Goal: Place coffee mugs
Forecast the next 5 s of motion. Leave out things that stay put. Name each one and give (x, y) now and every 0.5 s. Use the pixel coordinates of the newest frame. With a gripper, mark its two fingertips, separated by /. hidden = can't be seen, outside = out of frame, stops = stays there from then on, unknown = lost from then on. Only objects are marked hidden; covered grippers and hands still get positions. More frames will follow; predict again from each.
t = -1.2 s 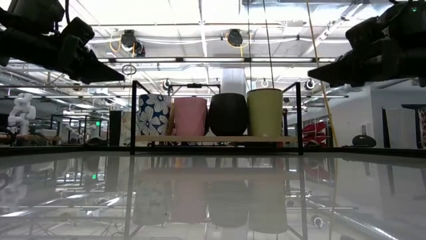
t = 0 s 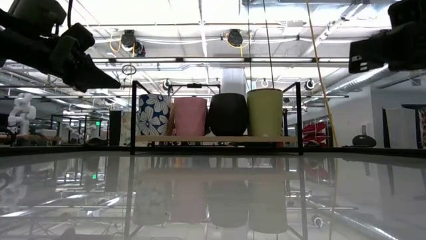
robot's left gripper: (121, 86)/(121, 86) (122, 80)/(122, 80) (121, 86)/(121, 86) (114, 81)/(114, 81) (111, 65)/(111, 65) (96, 54)/(96, 54) (102, 60)/(102, 60) (102, 56)/(102, 56) stops
robot's right gripper: (359, 45)/(359, 45) (351, 54)/(351, 54) (341, 60)/(341, 60) (336, 65)/(336, 65) stops

